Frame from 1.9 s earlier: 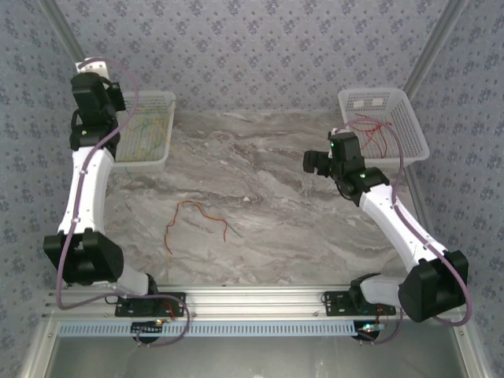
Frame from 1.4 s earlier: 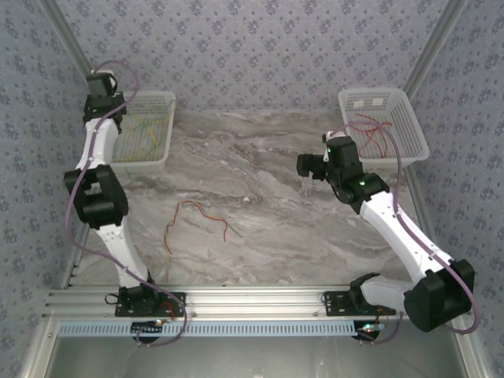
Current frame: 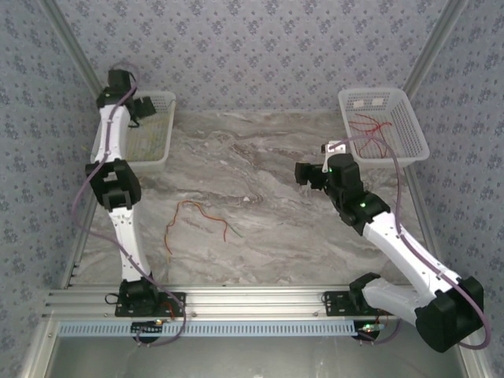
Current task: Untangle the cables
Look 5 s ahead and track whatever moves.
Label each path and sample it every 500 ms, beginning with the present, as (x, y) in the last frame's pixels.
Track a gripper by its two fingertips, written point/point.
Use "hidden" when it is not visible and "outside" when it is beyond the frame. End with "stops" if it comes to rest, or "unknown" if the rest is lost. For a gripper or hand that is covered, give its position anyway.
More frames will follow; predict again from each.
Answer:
red cable: (192, 218) (192, 218) (192, 218) (199, 210) (211, 189) (235, 186) (249, 181) (244, 178) (236, 176) (226, 175) (243, 192)
yellow-green cable: (197, 218) (197, 218) (197, 218) (203, 211) (215, 189) (238, 187) (251, 183) (245, 181) (237, 179) (226, 177) (239, 195)
robot's left gripper: (123, 121)/(147, 111) (131, 170)/(158, 157) (168, 223)/(186, 216) (153, 209)/(171, 198) (140, 183)/(160, 174) (151, 160)/(170, 155) (226, 200)/(243, 203) (260, 205)/(271, 212) (257, 203)/(258, 204) (245, 203)/(245, 204) (250, 214)/(250, 215)
robot's right gripper: (301, 164)/(330, 163) (290, 170)/(316, 165) (229, 217)/(242, 204) (220, 211)/(226, 204) (244, 200)/(244, 200) (259, 201)/(259, 201) (268, 200)/(269, 200) (261, 197)/(261, 197) (260, 193)/(261, 193) (270, 196)/(282, 197) (269, 205)/(281, 194)

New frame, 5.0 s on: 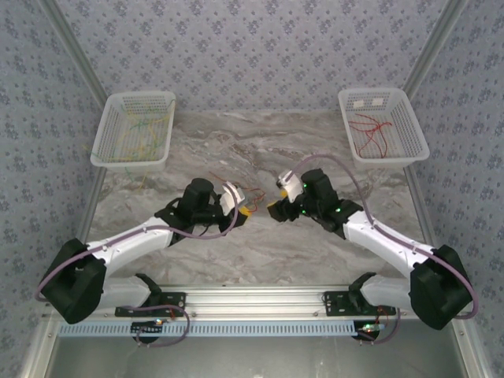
red cable: (243, 192) (237, 196) (235, 198) (242, 201) (249, 199) (256, 189) (255, 178) (254, 188) (261, 193) (301, 180) (351, 181)
yellow-green cable: (239, 195) (233, 201) (232, 203) (239, 203) (246, 199) (253, 187) (254, 170) (251, 176) (247, 179) (242, 172) (170, 160)
robot's left gripper: (250, 214)/(250, 215) (248, 221)/(248, 222) (248, 219)/(249, 219) (250, 219)/(250, 219) (253, 212)/(255, 217) (209, 173)/(230, 194) (230, 175)/(249, 192) (241, 161)/(257, 176) (259, 167)/(260, 168) (217, 155)/(217, 156) (141, 157)/(141, 156)
robot's right gripper: (268, 206)/(281, 195) (251, 220)/(259, 202) (250, 225)/(258, 206) (250, 228)/(257, 207) (251, 215)/(251, 213) (261, 185)/(262, 184) (256, 172)/(257, 172) (256, 185)/(257, 184) (251, 191)/(252, 190) (320, 159)/(321, 159) (377, 176)/(378, 176)

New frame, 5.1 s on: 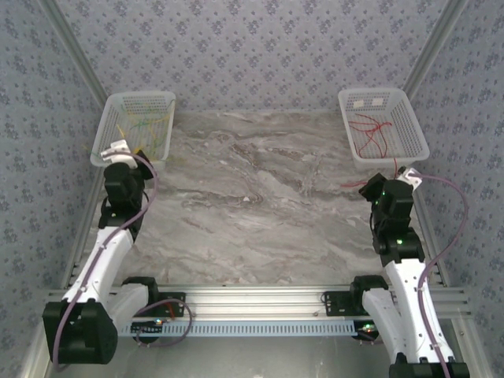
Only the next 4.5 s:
red cable: (362, 183) (352, 187) (348, 191) (340, 148) (387, 110) (382, 132) (374, 137) stops
yellow-green cable: (146, 157) (126, 126) (134, 135) (142, 138) stops
robot's left gripper: (137, 151)/(138, 150) (105, 78)/(106, 78) (115, 106)/(116, 106) (146, 141)/(147, 141) (133, 128)/(160, 127) (129, 133)/(162, 128) (162, 164)/(192, 162) (151, 181)/(180, 180) (140, 186)/(168, 183) (141, 176)/(168, 174)
robot's right gripper: (378, 176)/(379, 177) (371, 171)/(372, 172) (371, 166)/(371, 167) (360, 117)/(362, 117) (411, 87)/(412, 87) (405, 109)/(405, 110) (379, 122)/(396, 131) (368, 131)/(397, 144) (349, 183)/(376, 189) (336, 181)/(362, 182)

